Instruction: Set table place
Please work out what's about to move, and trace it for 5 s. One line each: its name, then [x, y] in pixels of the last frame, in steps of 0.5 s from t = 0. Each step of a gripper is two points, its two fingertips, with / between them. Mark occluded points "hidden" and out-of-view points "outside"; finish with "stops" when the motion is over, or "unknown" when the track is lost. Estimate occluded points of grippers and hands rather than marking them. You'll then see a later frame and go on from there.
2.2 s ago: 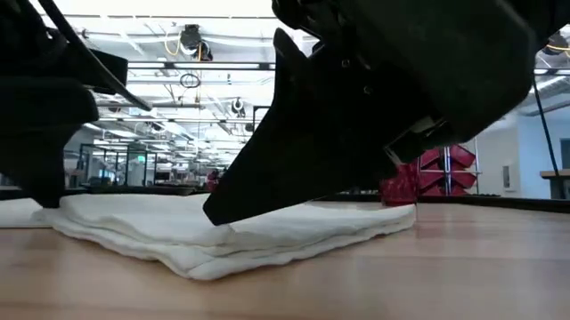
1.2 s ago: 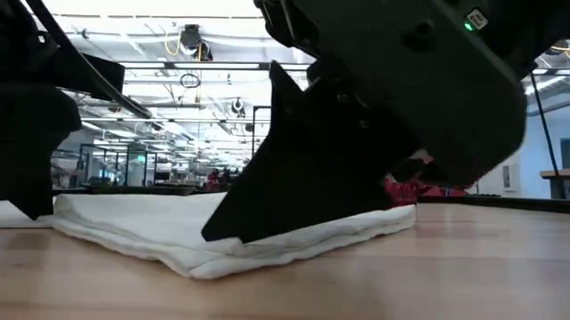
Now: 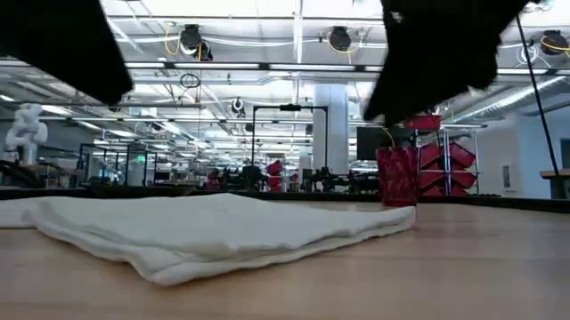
folded white cloth napkin: [212, 231] [212, 231] [212, 231] [233, 232] [267, 235] [411, 222] [411, 221] [411, 221] [411, 221] [411, 221] [406, 221]
left gripper: [116, 102]/[125, 91] [147, 201]/[155, 193] [150, 236]/[155, 230] [156, 222]/[163, 216] [167, 198]/[177, 193] [285, 134]/[301, 132] [302, 172]/[314, 170] [301, 194]/[312, 192] [309, 187]/[316, 183] [310, 188]/[322, 183] [313, 206]/[318, 205]
right gripper: [388, 124]/[368, 118] [410, 208]/[382, 199] [416, 221]/[385, 212] [424, 221]/[405, 215] [436, 220]/[430, 216] [494, 194]/[488, 189] [491, 189]/[484, 185] [490, 190]/[484, 185] [488, 190]/[482, 185] stops

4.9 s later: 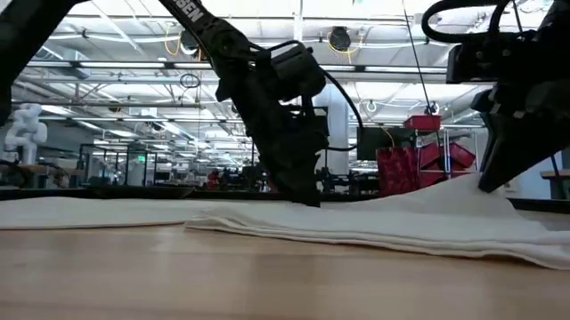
folded white cloth napkin: [411, 221] [383, 220] [403, 212] [423, 204] [427, 201] [429, 201] [431, 202] [431, 203] [429, 207] [430, 212] [435, 216]
left gripper: [312, 205]/[318, 205] [316, 206]/[320, 205] [317, 190]/[320, 188] [317, 173]/[321, 171] [321, 169]/[326, 166] [329, 172]/[333, 168] [337, 176]/[342, 171] [342, 177]/[349, 171] [340, 166]/[355, 162] [337, 170]/[356, 161] [324, 190]/[338, 180]
right gripper: [488, 192]/[481, 187] [471, 191]/[465, 187] [468, 185]/[463, 181] [465, 179]/[462, 176] [488, 169]/[483, 165] [506, 168]/[500, 164] [521, 169]/[515, 165] [536, 171]/[527, 167] [551, 170]/[530, 168] [502, 162]/[488, 160] [438, 176]/[425, 172]

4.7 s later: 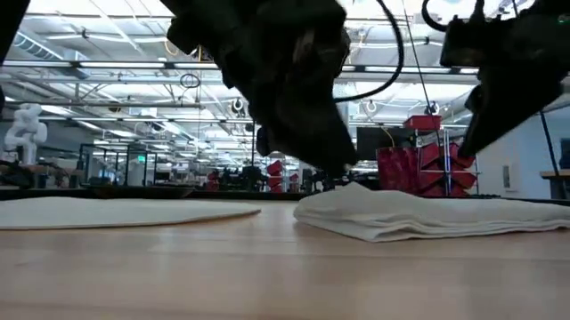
folded white cloth napkin: [431, 215] [437, 217] [442, 219] [446, 219] [473, 224] [488, 227] [492, 227] [502, 228] [509, 229] [513, 229] [518, 229]
left gripper: [337, 175]/[354, 163] [316, 200]/[327, 192] [301, 220]/[305, 215] [304, 221]/[309, 216] [298, 215]/[303, 212] [323, 224]/[329, 220] [359, 238]/[365, 232] [369, 239]/[375, 233] [365, 240]/[371, 234] [353, 244]/[361, 237] [342, 248]/[350, 241]
right gripper: [466, 157]/[460, 154] [419, 189]/[402, 185] [382, 207]/[359, 202] [384, 190]/[369, 183] [399, 218]/[377, 210] [407, 218]/[385, 210] [403, 213]/[381, 205] [420, 212]/[393, 201] [506, 236]/[458, 219] [478, 236]/[439, 219] [451, 236]/[421, 219]

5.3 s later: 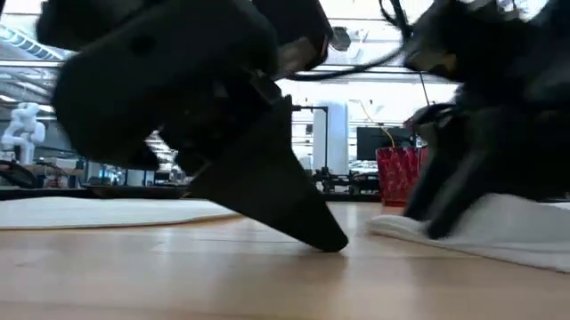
folded white cloth napkin: [521, 229] [484, 223] [476, 221] [474, 217] [470, 206] [469, 198] [468, 198] [468, 197] [472, 216] [471, 218] [467, 219]
left gripper: [335, 251]/[344, 243] [337, 251]/[346, 241] [340, 249]/[349, 239] [365, 228]/[367, 223] [408, 208]/[395, 212] [417, 219]/[400, 221] [409, 202]/[394, 204] [387, 212]/[379, 212] [386, 214]/[374, 212] stops
right gripper: [434, 236]/[410, 220] [401, 178]/[386, 173] [400, 210]/[384, 198] [397, 199]/[386, 189] [405, 150]/[398, 145] [417, 129]/[410, 124] [413, 139]/[406, 132] [411, 140]/[404, 133] [395, 201]/[387, 194] [385, 220]/[376, 213] [367, 222]/[360, 213]

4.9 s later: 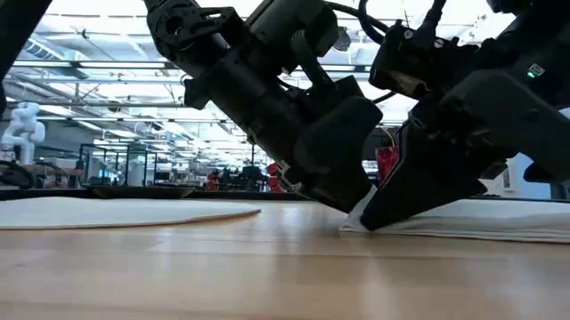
folded white cloth napkin: [468, 220] [463, 216] [461, 219] [461, 219] [459, 219] [456, 218] stops
left gripper: [383, 214]/[372, 214] [383, 214]/[373, 219] [363, 211]/[356, 212] [363, 211]/[356, 212] [357, 212]/[349, 212] [328, 204]/[325, 201] [305, 177]/[304, 174] [339, 211]/[324, 214] [334, 212]/[325, 215] [332, 212]/[325, 215] [334, 216]/[326, 220]
right gripper: [370, 229]/[362, 220] [359, 191]/[353, 184] [356, 212]/[349, 206] [358, 219]/[350, 212] [355, 229]/[347, 221] [354, 234]/[346, 225] [354, 235]/[346, 226] [361, 236]/[351, 226] [376, 225]/[363, 213] [338, 177]/[329, 171] [347, 201]/[331, 194]

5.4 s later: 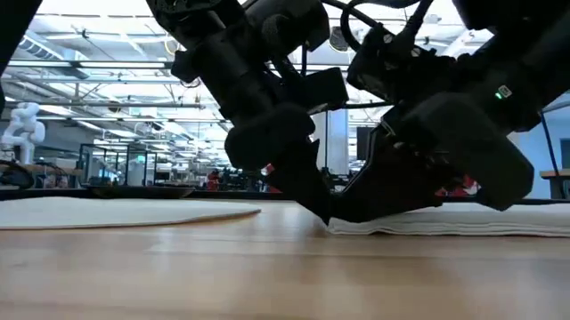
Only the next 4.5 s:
folded white cloth napkin: [454, 219] [441, 218] [423, 218] [414, 223] [404, 228] [390, 237] [373, 248] [370, 250] [373, 252] [379, 254]
folded white cloth napkin: [102, 212] [102, 212] [102, 212] [102, 212] [102, 212] [102, 212] [102, 212] [207, 211] [297, 211] [316, 211]
left gripper: [335, 219]/[328, 223] [319, 209]/[303, 214] [308, 140]/[311, 132] [336, 172]/[339, 163] [365, 205]/[366, 194] [303, 212]/[305, 203] [182, 202]/[185, 198] [248, 205]/[253, 202] [318, 184]/[324, 181] [320, 148]/[328, 144]
right gripper: [354, 221]/[332, 213] [414, 128]/[405, 124] [543, 197]/[531, 191] [518, 194]/[508, 188] [494, 191]/[486, 185] [490, 198]/[481, 191] [500, 211]/[488, 204] [468, 159]/[456, 151] [426, 143]/[417, 135] [402, 178]/[395, 172]

